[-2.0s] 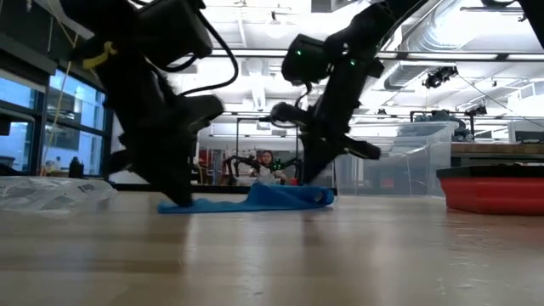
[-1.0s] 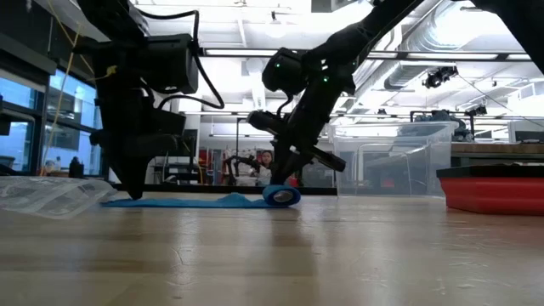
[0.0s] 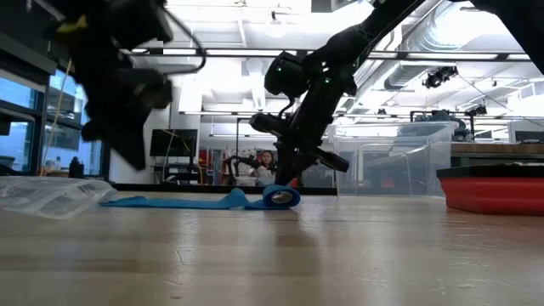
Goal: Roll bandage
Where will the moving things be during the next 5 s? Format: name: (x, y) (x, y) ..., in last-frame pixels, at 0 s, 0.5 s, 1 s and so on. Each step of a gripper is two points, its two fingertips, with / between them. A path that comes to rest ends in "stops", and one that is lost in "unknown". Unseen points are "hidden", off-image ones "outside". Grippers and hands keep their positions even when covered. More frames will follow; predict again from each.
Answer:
blue bandage: (226, 200) (223, 200) (219, 200) (211, 200) (200, 199) (188, 198) (177, 197) (173, 197) stops
robot's left gripper: (144, 167)/(144, 167) (142, 201)/(142, 201) (128, 204)/(128, 204) (115, 201)/(115, 201) (118, 201)/(118, 201) (113, 201)/(113, 201) (108, 202)/(108, 202) (95, 203)/(95, 203) (101, 189)/(102, 189) (134, 171)/(141, 167) (179, 169)/(181, 168)
robot's right gripper: (276, 189)/(276, 189) (268, 187)/(268, 187) (268, 189)/(268, 189) (272, 187)/(272, 187) (296, 202)/(296, 202) (276, 196)/(276, 196) (235, 171)/(235, 171) (216, 146)/(216, 146) (225, 155)/(225, 155) (244, 169)/(244, 169) (305, 166)/(305, 166)

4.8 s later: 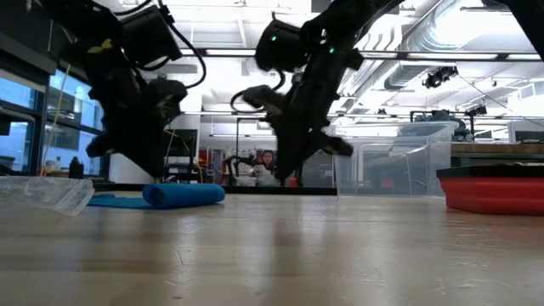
blue bandage: (168, 197) (168, 197) (168, 197) (192, 197) (216, 196) (222, 196) (229, 196) (229, 196) (219, 197) (208, 197) (201, 197)
robot's left gripper: (159, 176)/(161, 175) (195, 147)/(202, 140) (181, 182)/(200, 173) (187, 204)/(209, 198) (245, 197)/(256, 190) (257, 189)/(277, 174) (215, 176)/(234, 168) (185, 179)/(186, 179) (162, 204)/(162, 204) (135, 198)/(135, 198) (140, 181)/(140, 181)
robot's right gripper: (280, 180)/(280, 180) (338, 153)/(338, 153) (390, 161)/(390, 161) (394, 163)/(394, 163) (411, 159)/(411, 159) (412, 157)/(412, 157) (408, 155)/(408, 155) (381, 146)/(381, 146) (327, 145)/(327, 145) (343, 172)/(343, 172) (278, 196)/(278, 196)

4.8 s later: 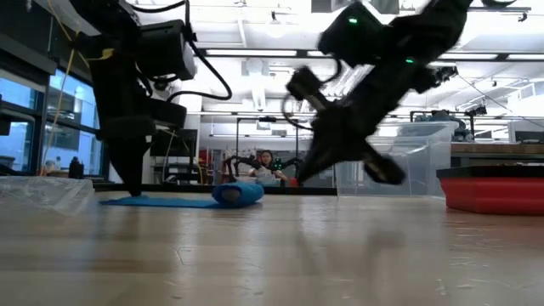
blue bandage: (202, 197) (200, 198) (198, 198) (182, 196) (174, 196) (173, 196) (173, 196) (175, 193) (177, 192) (177, 196) (186, 197)
robot's left gripper: (137, 193)/(137, 193) (146, 166)/(146, 166) (118, 195)/(118, 195) (113, 199)/(113, 199) (112, 186)/(112, 186) (155, 172)/(155, 172) (188, 176)/(188, 176) (171, 181)/(171, 181) (213, 156)/(213, 156) (186, 174)/(186, 174) (188, 193)/(188, 193)
robot's right gripper: (298, 181)/(298, 181) (263, 205)/(263, 205) (264, 203)/(264, 203) (230, 184)/(230, 184) (207, 137)/(207, 137) (258, 132)/(258, 132) (374, 90)/(374, 90) (429, 54)/(429, 54) (441, 48)/(441, 48) stops

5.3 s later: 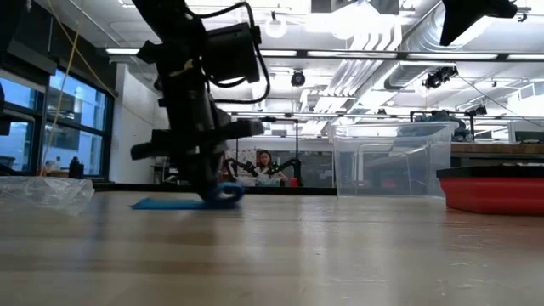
blue bandage: (201, 198) (233, 198) (239, 198) (239, 198) (239, 198) (236, 198) (221, 198) (217, 198) (215, 197) (212, 196) (200, 191)
robot's left gripper: (208, 199)/(208, 199) (237, 173)/(237, 173) (172, 159)/(172, 159) (161, 193)/(161, 193) (169, 171)/(169, 171) (175, 199)/(175, 199) (174, 203)/(174, 203) (164, 185)/(164, 185) (170, 176)/(170, 176) (138, 198)/(138, 198) (137, 197)/(137, 197)
robot's right gripper: (443, 47)/(443, 47) (427, 46)/(427, 46) (328, 115)/(328, 115) (281, 196)/(281, 196) (291, 192)/(291, 192) (296, 189)/(296, 189) (303, 175)/(303, 175) (280, 168)/(280, 168) (267, 193)/(267, 193) (261, 202)/(261, 202) (233, 185)/(233, 185)

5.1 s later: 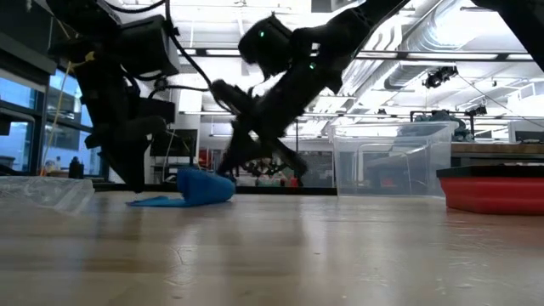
blue bandage: (197, 190) (187, 192) (182, 194) (181, 194) (181, 194) (181, 194) (191, 193) (205, 193) (219, 193) (228, 194) (219, 192)
robot's left gripper: (140, 191)/(140, 191) (148, 151)/(148, 151) (170, 147)/(174, 145) (203, 171)/(220, 162) (136, 158)/(154, 156) (113, 199)/(114, 198) (171, 204)/(171, 204) (236, 169)/(236, 169) (240, 151)/(240, 151) (245, 166)/(245, 166) (260, 189)/(260, 189)
robot's right gripper: (220, 174)/(220, 174) (211, 141)/(211, 141) (231, 122)/(231, 122) (320, 89)/(320, 89) (325, 97)/(325, 97) (245, 134)/(245, 134) (290, 109)/(290, 109) (337, 92)/(337, 92) (361, 100)/(361, 100) (365, 99)/(365, 99) (360, 98)/(360, 98)

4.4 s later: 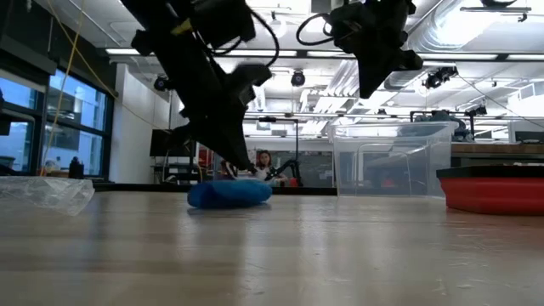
blue bandage: (230, 194) (221, 192) (212, 191) (205, 188) (185, 188) (181, 189) (181, 190) (181, 190) (177, 177) (150, 117) (123, 56)
robot's left gripper: (244, 168)/(244, 168) (264, 185)/(264, 185) (243, 182)/(243, 182) (227, 180)/(227, 180) (195, 154)/(195, 154) (195, 155)/(200, 154) (179, 167)/(193, 162) (181, 167)/(199, 163) (181, 196)/(199, 197) (188, 162)/(189, 162) (141, 65)/(142, 63)
robot's right gripper: (365, 99)/(365, 99) (360, 98)/(360, 98) (359, 98)/(359, 98) (359, 98)/(359, 98) (357, 97)/(357, 97) (357, 96)/(357, 96) (360, 98)/(360, 98) (359, 99)/(359, 99) (354, 99)/(354, 99) (343, 96)/(343, 96) (206, 59)/(208, 66)

